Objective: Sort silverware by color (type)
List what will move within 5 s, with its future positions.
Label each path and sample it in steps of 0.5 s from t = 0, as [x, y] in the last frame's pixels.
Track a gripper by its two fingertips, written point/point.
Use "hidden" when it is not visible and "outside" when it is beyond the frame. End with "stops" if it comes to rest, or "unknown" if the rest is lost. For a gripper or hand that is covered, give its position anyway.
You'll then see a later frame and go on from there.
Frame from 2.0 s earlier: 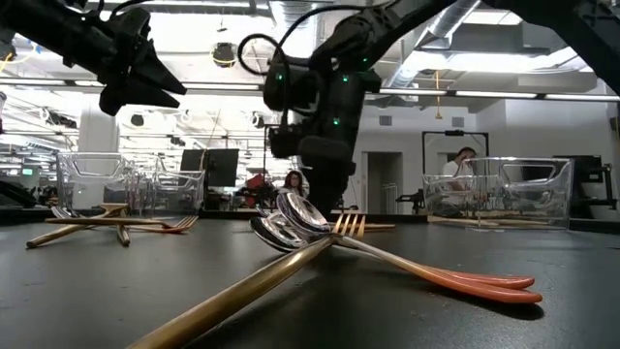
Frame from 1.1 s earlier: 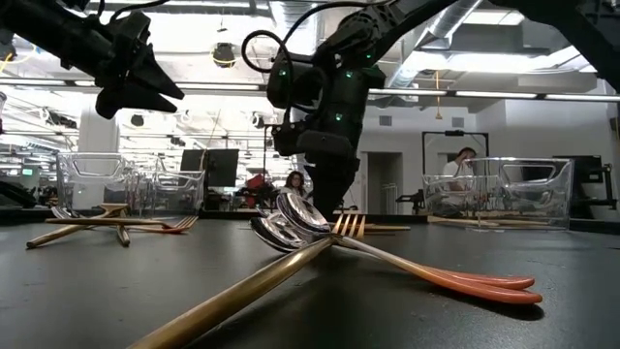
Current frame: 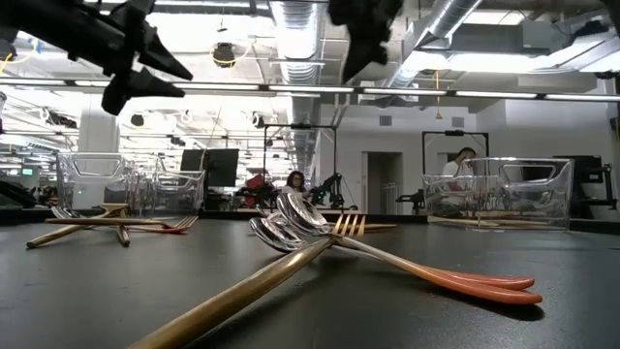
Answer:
gold-handled knife: [335, 226] [330, 226] [328, 226] [328, 226] [322, 203] [315, 179] [307, 131] [307, 70] [311, 54] [359, 81] [421, 113]
robot's left gripper: [187, 95]/[194, 81] [237, 104]/[245, 88] [314, 168]/[325, 159] [329, 227]/[345, 224] [313, 260]/[320, 264] [322, 252]/[322, 252] [312, 130]/[312, 130] [309, 61]/[309, 61] [317, 51]/[317, 51] [309, 62]/[314, 58] [296, 95]/[309, 82]
robot's right gripper: [344, 77]/[344, 77] [423, 101]/[423, 102] [434, 82]/[436, 85] [460, 90]/[462, 92] [467, 85]/[469, 87] [470, 82]/[472, 84] [448, 79]/[451, 82] [353, 39]/[361, 68] [312, 37]/[317, 61] [335, 82]/[336, 85] [459, 123]/[461, 124]

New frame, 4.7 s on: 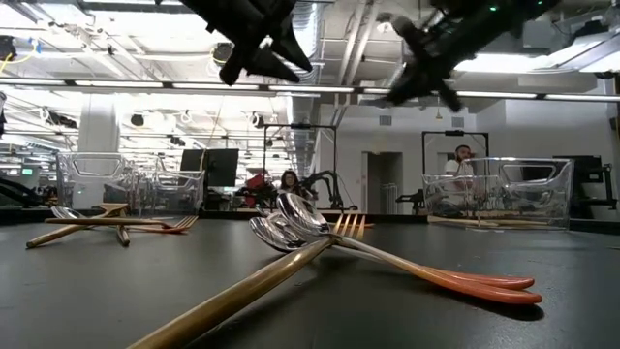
gold-handled knife: [389, 100] [442, 122] [480, 153] [494, 202] [496, 214] stops
clear plastic bin: [498, 193] [508, 194] [512, 195] stops
robot's left gripper: [299, 82]/[310, 73] [295, 97]/[308, 85] [292, 100]/[305, 86] [290, 102]/[304, 88] [291, 90]/[306, 75] [305, 65]/[316, 45] [254, 17]/outside [234, 34]/[232, 5] [234, 42]/[235, 18] [236, 44]/[238, 21] [248, 50]/[252, 30]
robot's right gripper: [384, 102]/[386, 104] [471, 135]/[473, 136] [462, 108]/[464, 109] [492, 164]/[503, 164] [459, 113]/[478, 120] [421, 68]/[444, 93] [516, 94]/[572, 128] outside outside outside outside

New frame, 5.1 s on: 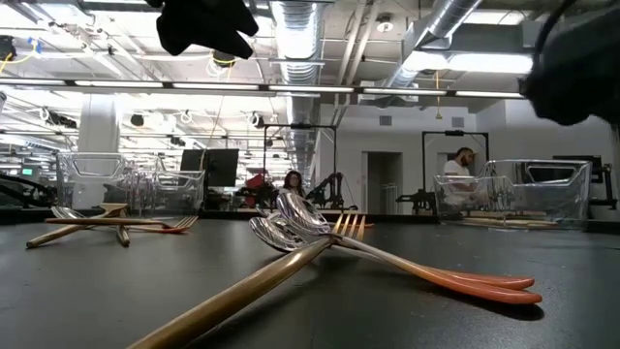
gold-handled knife: hidden hidden hidden hidden hidden hidden hidden hidden [549, 249] [542, 251] [569, 251]
robot's left gripper: [250, 53]/[254, 33] [247, 54]/[252, 33] [252, 58]/[259, 41] [251, 62]/[257, 43] [251, 62]/[257, 43] [252, 62]/[258, 44] [253, 63]/[259, 46] [253, 63]/[260, 46] [271, 51]/[279, 31] [285, 60]/[294, 40] [288, 101]/[294, 84]
robot's right gripper: outside outside outside outside outside outside outside outside [510, 151]/[511, 151] [554, 229]/[562, 232] outside/[608, 228]

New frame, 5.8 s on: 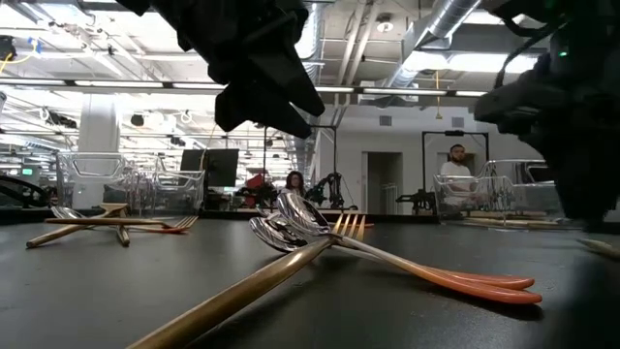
gold-handled knife: [612, 251] [594, 249] [575, 248] [560, 246] stops
robot's left gripper: [309, 134]/[320, 114] [303, 139]/[313, 120] [314, 131]/[323, 110] [350, 106]/[359, 80] [380, 44]/[384, 16] [360, 41]/[365, 20] [320, 33]/[324, 17] [291, 67]/[291, 52] [288, 75]/[288, 57] [296, 61]/[298, 39] [289, 61]/[291, 39]
robot's right gripper: [577, 223]/[599, 225] [579, 269]/[600, 269] [523, 221]/[525, 222] [435, 127]/[435, 127] [413, 93]/[417, 97] [411, 107]/[414, 110] [378, 129]/[383, 133] [397, 149]/[411, 154] [472, 205]/[496, 210] [589, 229]/outside [531, 249]/[557, 248]

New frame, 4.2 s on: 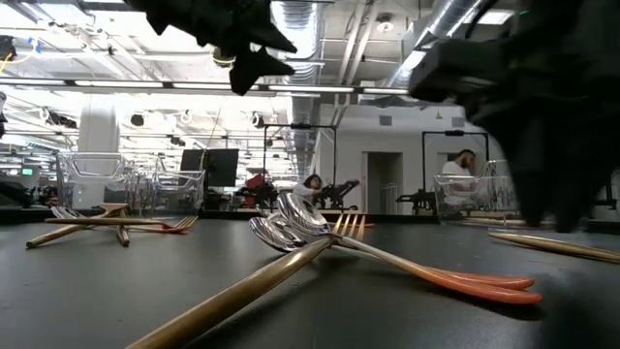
gold-handled knife: [560, 246] [560, 246] [557, 245] [553, 245] [550, 246] [548, 247] [548, 247] [548, 247] [547, 247] [523, 212] [469, 126]
robot's left gripper: [295, 70]/[297, 51] [293, 60]/[296, 37] [281, 71]/[284, 51] [286, 79]/[288, 65] [293, 77]/[293, 66] [362, 80]/[350, 67] [474, 128]/[466, 118] [514, 224]/[508, 226] [464, 268]/[460, 270] [439, 244]/[439, 244] [380, 122]/[380, 122]
robot's right gripper: [532, 228]/[566, 233] [544, 227]/[571, 225] [544, 259]/[567, 258] [545, 243]/[546, 243] [482, 159]/[483, 159] [558, 118]/[587, 125] outside outside outside outside [543, 56]/[561, 70]

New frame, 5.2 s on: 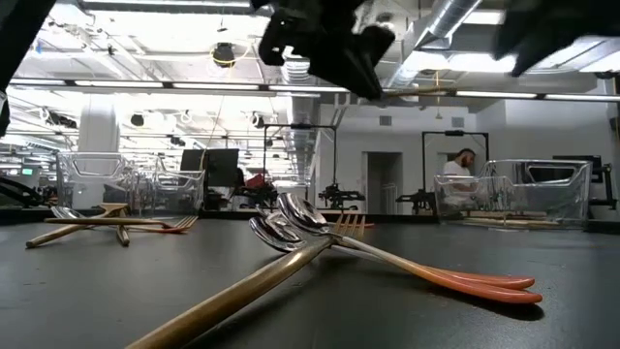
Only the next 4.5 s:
gold-handled knife: [448, 91] [465, 76] [466, 73] [465, 77] [462, 88] [459, 99] [473, 115] [497, 144] [503, 190] [500, 213]
robot's left gripper: [374, 92]/[374, 92] [362, 83]/[362, 83] [354, 64]/[354, 64] [353, 58]/[353, 58] [351, 22]/[351, 22] [350, 60]/[343, 58] [314, 86]/[311, 79] [301, 87]/[300, 79] [283, 95]/[288, 89] [269, 109]/[279, 103]
robot's right gripper: [486, 63]/[505, 78] [417, 41]/[434, 69] [412, 56]/[428, 76] [404, 40]/[429, 74] [410, 43]/[412, 47] [413, 102]/[416, 104] [476, 123]/[478, 122] [490, 154]/[492, 154] [513, 179]/[522, 173] [457, 139]/[473, 142]

